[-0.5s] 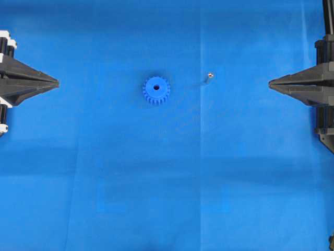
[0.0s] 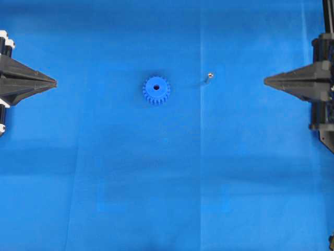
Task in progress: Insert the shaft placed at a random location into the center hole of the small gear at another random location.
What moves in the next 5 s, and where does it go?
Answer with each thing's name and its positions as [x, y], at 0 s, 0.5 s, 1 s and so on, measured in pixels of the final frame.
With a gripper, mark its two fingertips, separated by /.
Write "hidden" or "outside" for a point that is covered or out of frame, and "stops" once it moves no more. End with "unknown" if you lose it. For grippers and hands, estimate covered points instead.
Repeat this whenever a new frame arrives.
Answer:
small metal shaft: [209, 78] [209, 78] [209, 78] [209, 78] [209, 77] [208, 71] [204, 67] [183, 71] [159, 76] [156, 80] [156, 84]
robot's right gripper: [269, 82]/[269, 82] [230, 90]/[235, 56] [206, 88]/[215, 63] [205, 86]/[214, 65] [209, 76]/[210, 74] [208, 72]/[210, 69] [205, 68]/[207, 65] [170, 73]/[171, 70] [153, 76]/[154, 73] [154, 82]/[155, 79] [154, 84]/[155, 81]

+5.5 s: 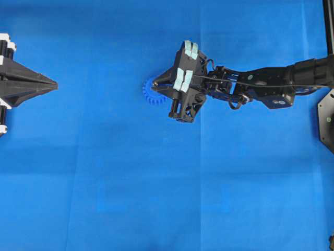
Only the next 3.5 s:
robot's right gripper: [153, 87]/[154, 84] [153, 88]/[154, 85] [150, 96]/[157, 74] [146, 88]/[155, 61] [158, 84]/[166, 57] [200, 93]/[206, 64] [220, 92]/[225, 62] [220, 92]/[225, 63]

